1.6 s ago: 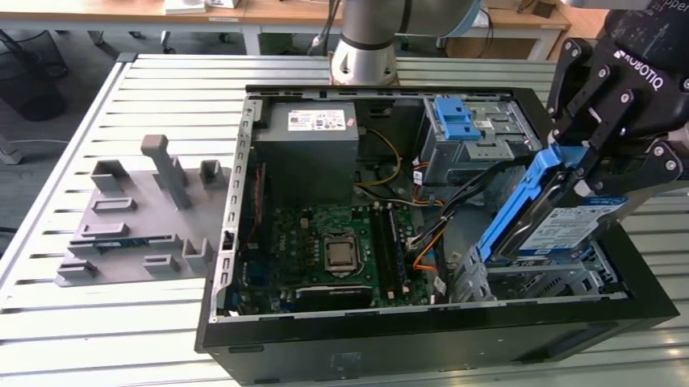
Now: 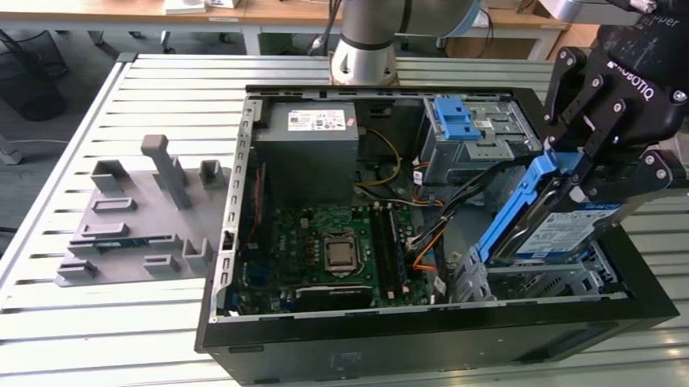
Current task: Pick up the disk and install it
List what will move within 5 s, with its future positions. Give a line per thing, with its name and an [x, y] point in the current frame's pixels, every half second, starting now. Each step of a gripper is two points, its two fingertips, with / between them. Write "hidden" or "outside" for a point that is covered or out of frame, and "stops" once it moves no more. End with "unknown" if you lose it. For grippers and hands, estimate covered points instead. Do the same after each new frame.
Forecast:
hard drive in blue caddy: [563, 215] [562, 216] [561, 218] [559, 219] [558, 221] [557, 222] [555, 224] [554, 225] [553, 227] stops
gripper: [545, 179]/[558, 204] [544, 181]/[557, 206] [542, 182]/[555, 207] [541, 184]/[554, 209] [540, 186]/[552, 211] [538, 188]/[551, 213] [537, 191]/[549, 215] [535, 193]/[547, 217] [534, 194]/[546, 219] stops

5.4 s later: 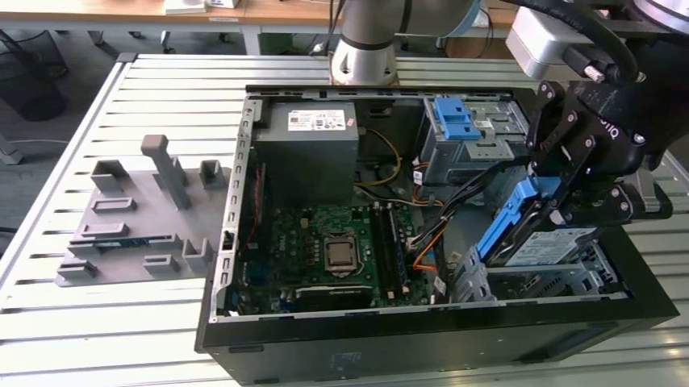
hard drive in blue caddy: [549, 231] [547, 233] [545, 235] [542, 238] [540, 240] [539, 242] [537, 245] [534, 247] [532, 249] stops
gripper: [530, 199]/[542, 224] [528, 203]/[539, 227] [525, 207]/[536, 231] [522, 210]/[533, 234] [520, 213]/[531, 237] [518, 216]/[529, 240] [516, 219]/[526, 242] [514, 222]/[524, 245] [512, 224]/[522, 248] stops

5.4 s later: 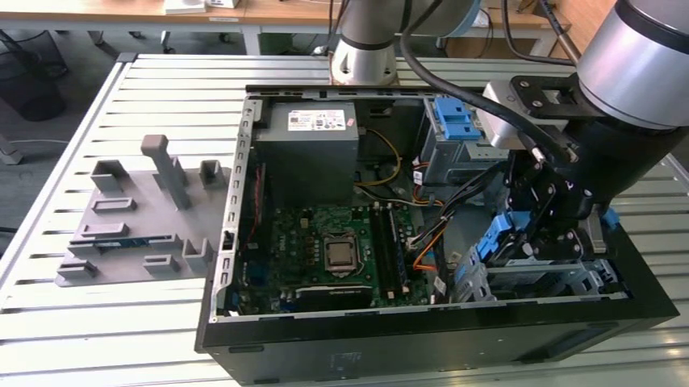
hard drive in blue caddy: [529, 253] [520, 261] [512, 269] stops
gripper: [509, 229]/[518, 252] [509, 229]/[518, 252] [508, 226]/[520, 255] [509, 229]/[518, 252] [512, 239]/[514, 243] [513, 240]/[513, 241] [513, 241]/[513, 241] [513, 241]/[513, 241] [518, 240]/[518, 241] [530, 240]/[530, 240] [541, 239]/[541, 240]

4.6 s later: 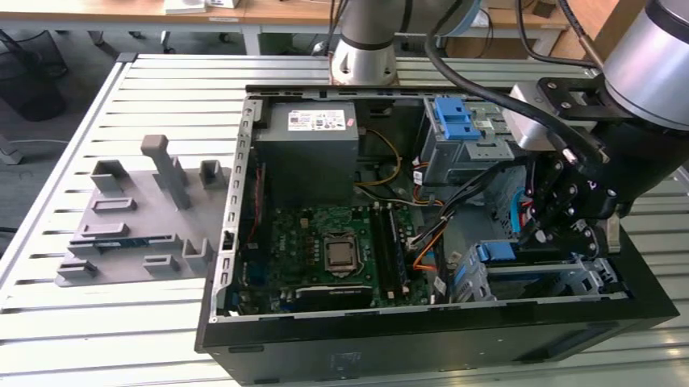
gripper: [532, 240]/[532, 240] [544, 239]/[544, 239] [557, 238]/[557, 239] [561, 236]/[561, 237] [562, 229]/[563, 230] [562, 224]/[562, 225] [566, 223]/[566, 223] [566, 219]/[567, 220] [565, 215]/[565, 216] [564, 211]/[564, 211] [564, 206]/[564, 207]

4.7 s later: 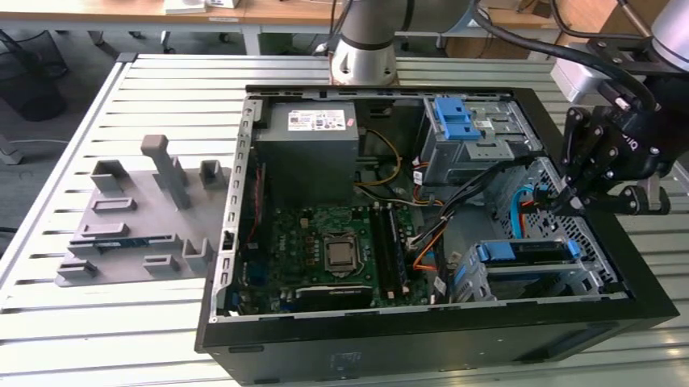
gripper: [564, 209]/[564, 209] [564, 205]/[564, 205] [564, 202]/[564, 202] [563, 199]/[563, 199] [562, 197]/[562, 198] [562, 199]/[563, 200] [566, 204]/[566, 204] [565, 203]/[566, 204] [560, 198]/[566, 208] [555, 189]/[564, 204] [552, 186]/[561, 201]

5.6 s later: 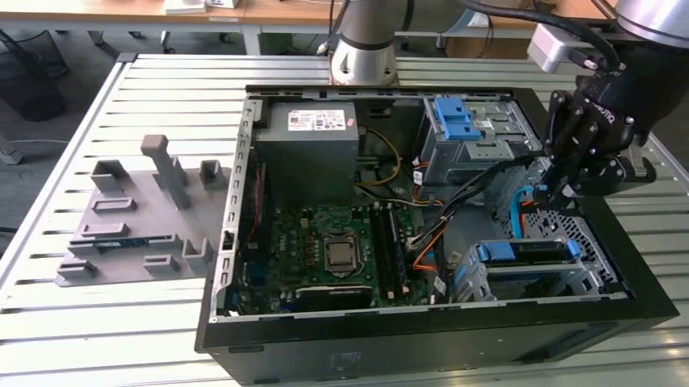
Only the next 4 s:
gripper: [550, 188]/[558, 203] [549, 190]/[557, 204] [548, 191]/[556, 205] [549, 196]/[553, 202] [549, 196]/[551, 200] [545, 191]/[548, 196] [546, 194]/[548, 198] [548, 202]/[550, 206] [551, 211]/[553, 216]

